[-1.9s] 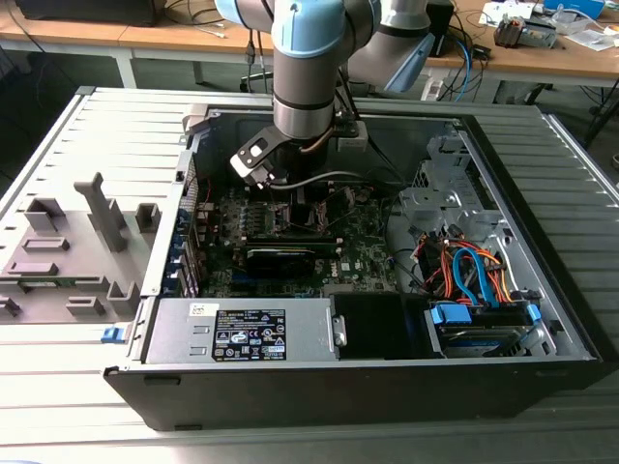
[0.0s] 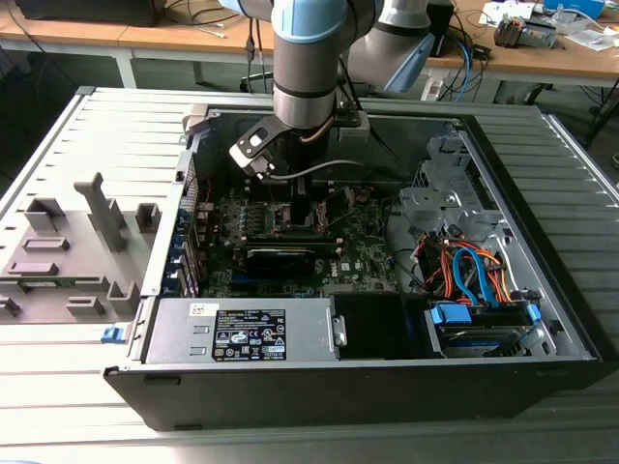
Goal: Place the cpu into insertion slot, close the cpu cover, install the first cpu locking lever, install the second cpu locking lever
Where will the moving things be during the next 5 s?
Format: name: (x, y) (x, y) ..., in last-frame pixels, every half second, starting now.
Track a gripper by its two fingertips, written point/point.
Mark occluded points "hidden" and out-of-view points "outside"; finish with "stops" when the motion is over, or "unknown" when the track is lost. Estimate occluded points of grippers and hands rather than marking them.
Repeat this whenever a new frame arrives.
gripper: (298, 225)/(297, 203) (298, 221)/(297, 199) (297, 216)/(297, 202) (297, 210)/(297, 209) (299, 210)/(299, 210) (305, 212)/(305, 212) stops

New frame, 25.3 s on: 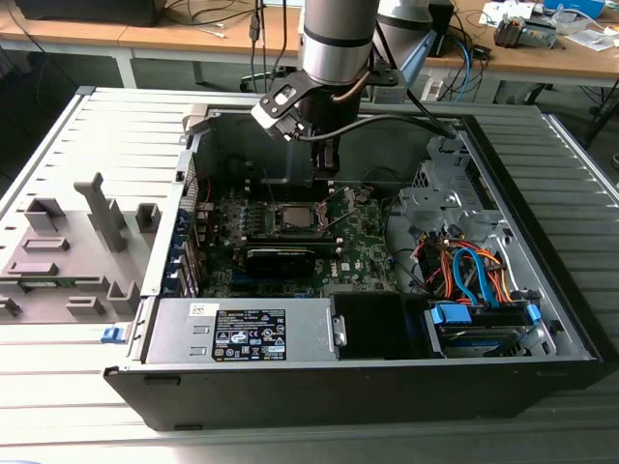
gripper: (318, 188)/(318, 188) (321, 188)/(321, 188) (325, 188)/(325, 188) (330, 189)/(330, 188) (334, 189)/(334, 188) (335, 189)/(335, 189) (337, 189)/(337, 189) (340, 189)/(340, 189) (343, 189)/(343, 189) (346, 189)/(346, 189) (350, 190)/(350, 189)

